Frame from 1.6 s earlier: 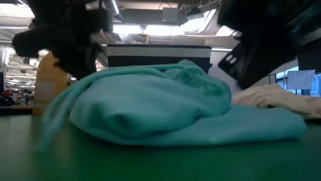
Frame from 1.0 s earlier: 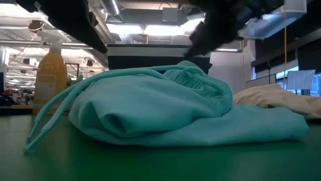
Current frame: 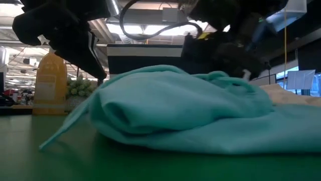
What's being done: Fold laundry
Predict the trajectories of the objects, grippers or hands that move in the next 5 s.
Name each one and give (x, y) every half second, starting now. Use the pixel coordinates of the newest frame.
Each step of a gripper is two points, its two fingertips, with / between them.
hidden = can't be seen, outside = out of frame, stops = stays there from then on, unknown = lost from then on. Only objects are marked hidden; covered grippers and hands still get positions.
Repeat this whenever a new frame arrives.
teal drawstring shorts: (203, 115) (245, 114) (286, 113) (293, 111) (303, 110) (303, 110) (316, 108) (315, 108) (318, 107) stops
robot's left gripper: (106, 78)/(105, 78) (105, 78)/(104, 78) (106, 77)/(106, 77) (107, 77)/(107, 77) (107, 77)/(107, 77) (107, 76)/(106, 77) (102, 75)/(101, 76) (103, 75)/(102, 75) (103, 75)/(102, 75) (103, 74)/(103, 75) (128, 37)/(128, 37)
robot's right gripper: (201, 126)/(201, 126) (270, 87)/(270, 87) (186, 54)/(186, 54) (206, 115)/(206, 115) (308, 97)/(308, 97) (219, 81)/(219, 81) (269, 110)/(269, 110) (246, 72)/(246, 72) (320, 117)/(320, 117) outside (236, 53)/(234, 54)

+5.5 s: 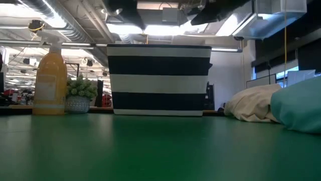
dark gray shorts: hidden hidden hidden hidden hidden (180, 41) (185, 18) (207, 6) (264, 4) (242, 61) (185, 75)
robot's left gripper: (144, 27)/(145, 27) (142, 34)/(143, 34) (144, 41)/(145, 40) (147, 38)/(148, 38) (145, 39)/(146, 39) (142, 42)/(142, 42) (136, 45)/(137, 45) (134, 43)/(135, 44) (133, 39)/(134, 41) outside outside
robot's right gripper: (189, 23)/(190, 24) (184, 39)/(187, 39) (176, 61)/(178, 59) (179, 75)/(180, 71) (175, 49)/(175, 49) outside outside outside outside outside outside

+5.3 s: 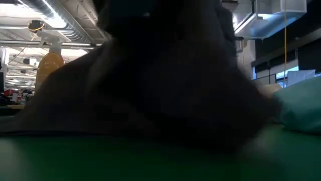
dark gray shorts: (150, 83) (143, 98) (140, 94) (138, 90) (141, 88) (145, 83) (149, 78) (146, 80) (143, 83) stops
robot's left gripper: outside (117, 14)/(114, 10) (108, 35)/(103, 29) (113, 44)/(111, 37) (113, 45)/(112, 39) (112, 49)/(110, 43) (112, 49)/(111, 42) (120, 40)/(119, 33) (137, 6)/outside (145, 44)/(142, 36) (141, 55)/(140, 48)
robot's right gripper: outside (147, 35)/(146, 37) (152, 67)/(150, 68) (139, 60)/(137, 63) (135, 50)/(133, 53) outside (189, 3)/(187, 6) (184, 19)/(183, 21) (157, 22)/(158, 24) (161, 23)/(161, 29) (196, 38)/(194, 47)

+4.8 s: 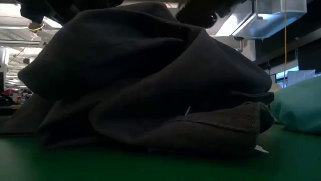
dark gray shorts: (143, 85) (143, 85) (135, 85) (126, 85) (118, 84) (110, 88) (102, 92) (95, 95) (73, 74) (75, 73) (85, 77)
robot's left gripper: (142, 51)/(140, 44) (141, 55)/(139, 49) (134, 51)/(129, 43) outside outside (107, 69)/(105, 64) (82, 87)/(81, 85) (107, 61)/(107, 58) (131, 11)/(129, 2) (158, 23)/(154, 9) (153, 33)/(152, 31)
robot's right gripper: (176, 19)/(176, 30) (226, 75)/(222, 75) (210, 81)/(206, 92) (193, 34)/(181, 59) outside/(170, 12) (199, 31)/(187, 50) (231, 74)/(217, 84) (191, 75)/(184, 79) (158, 12)/(157, 14) (157, 11)/(156, 12) (172, 10)/(168, 15)

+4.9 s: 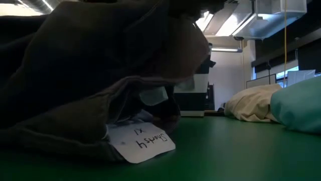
dark gray shorts: (83, 75) (95, 83) (63, 78) (67, 81) (70, 83) (70, 84) (64, 73) (123, 64) (140, 47) (141, 45) (142, 48)
robot's left gripper: (156, 36)/(153, 31) (148, 19)/(148, 18) outside outside outside outside outside outside (95, 16)/(95, 16) outside outside
robot's right gripper: (162, 7)/(159, 12) (198, 6)/(191, 9) (201, 19)/(191, 26) outside (155, 67)/(157, 75) (141, 71)/(142, 75) (159, 55)/(159, 55) (177, 5)/(177, 5) outside outside outside

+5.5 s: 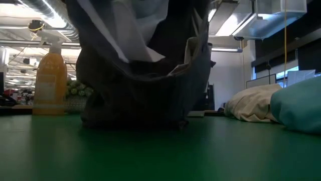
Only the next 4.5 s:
dark gray shorts: (143, 50) (138, 57) (135, 59) (135, 61) (135, 63) (134, 65) (132, 74) (129, 83) (129, 83) (135, 79)
robot's left gripper: (87, 18)/(90, 21) outside outside outside (140, 1)/(144, 6) (102, 23)/(105, 31) (101, 24)/(106, 31) (104, 12)/(111, 11) (99, 26)/(90, 37) (106, 34)/(101, 48)
robot's right gripper: outside outside outside outside outside outside (182, 6)/(182, 6) (179, 13)/(179, 13) stops

